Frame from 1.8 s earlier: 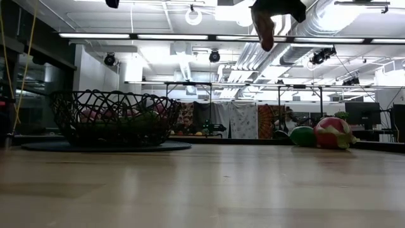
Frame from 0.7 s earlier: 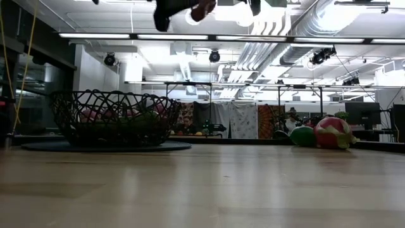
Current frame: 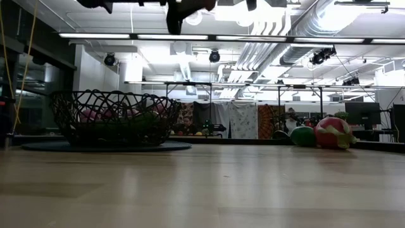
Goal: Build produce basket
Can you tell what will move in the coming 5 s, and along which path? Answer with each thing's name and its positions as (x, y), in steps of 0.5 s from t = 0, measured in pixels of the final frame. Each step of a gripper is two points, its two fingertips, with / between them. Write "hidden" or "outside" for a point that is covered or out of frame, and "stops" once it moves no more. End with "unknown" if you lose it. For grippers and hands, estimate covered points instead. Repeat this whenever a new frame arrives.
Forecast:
brown sweet potato: (208, 1) (198, 2) (188, 3) (151, 33) (124, 85) (121, 111) (120, 116) stops
robot's left gripper: outside outside outside (153, 14)/(155, 9) (129, 81)/(132, 80) (126, 117)/(129, 118) (129, 113)/(136, 113) (128, 57)/(137, 48) outside outside outside
robot's right gripper: outside outside outside outside outside outside outside outside outside outside (339, 44)/(359, 64)

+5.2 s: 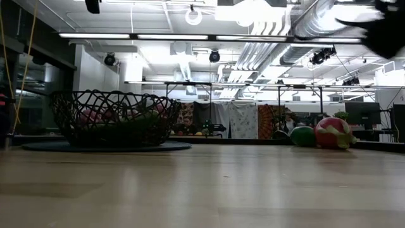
red tomato: hidden hidden hidden hidden hidden (382, 143) (364, 141) (368, 141) stops
robot's right gripper: outside outside outside outside outside (373, 141)/(402, 150) (358, 129)/(379, 130) (355, 124)/(379, 124) (351, 107)/(379, 111) (348, 109)/(379, 113) (342, 112)/(389, 115)

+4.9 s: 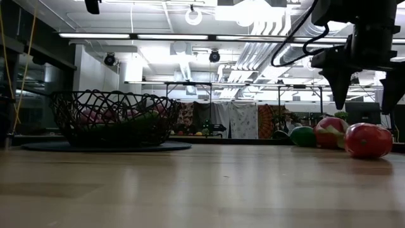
red tomato: (368, 141) (368, 141) (370, 141) (370, 141) (351, 109) (321, 61) (291, 36) (261, 10) hidden hidden hidden
robot's right gripper: (339, 109)/(383, 114) (339, 121)/(388, 121) (343, 142)/(395, 139) (333, 154)/(384, 152) (338, 143)/(369, 141) (291, 46)/(303, 63) outside/(260, 19) outside/(239, 5) outside outside outside

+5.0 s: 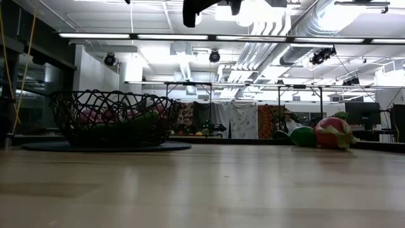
red tomato: hidden hidden hidden hidden hidden (124, 109) (124, 115) stops
robot's left gripper: outside outside outside (137, 18)/(144, 6) (118, 100)/(127, 100) (115, 116)/(123, 120) (116, 105)/(126, 107) (144, 27)/(153, 6) outside outside (92, 23)/outside

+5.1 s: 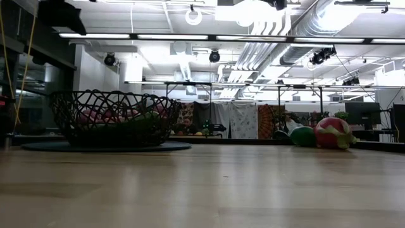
robot's left gripper: (83, 22)/outside (34, 13)/outside outside outside outside outside outside outside outside outside (76, 10)/outside
robot's right gripper: outside outside/(244, 2) outside/(246, 8) outside/(246, 8) outside/(247, 8) outside/(247, 9) outside/(247, 9) outside/(249, 12) stops

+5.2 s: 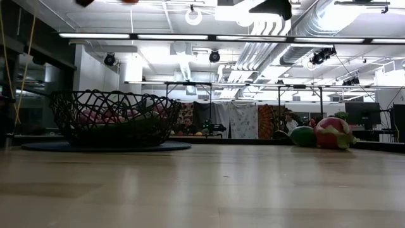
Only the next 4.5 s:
orange: (129, 0) hidden hidden hidden hidden hidden (125, 75) (134, 104) (134, 109) (130, 110)
robot's left gripper: outside outside outside outside outside outside (114, 65)/(126, 64) (123, 95)/(138, 92) (128, 96)/(142, 93) (128, 97)/(143, 93)
robot's right gripper: outside/(248, 12) outside outside outside outside outside outside outside/(244, 2) stops

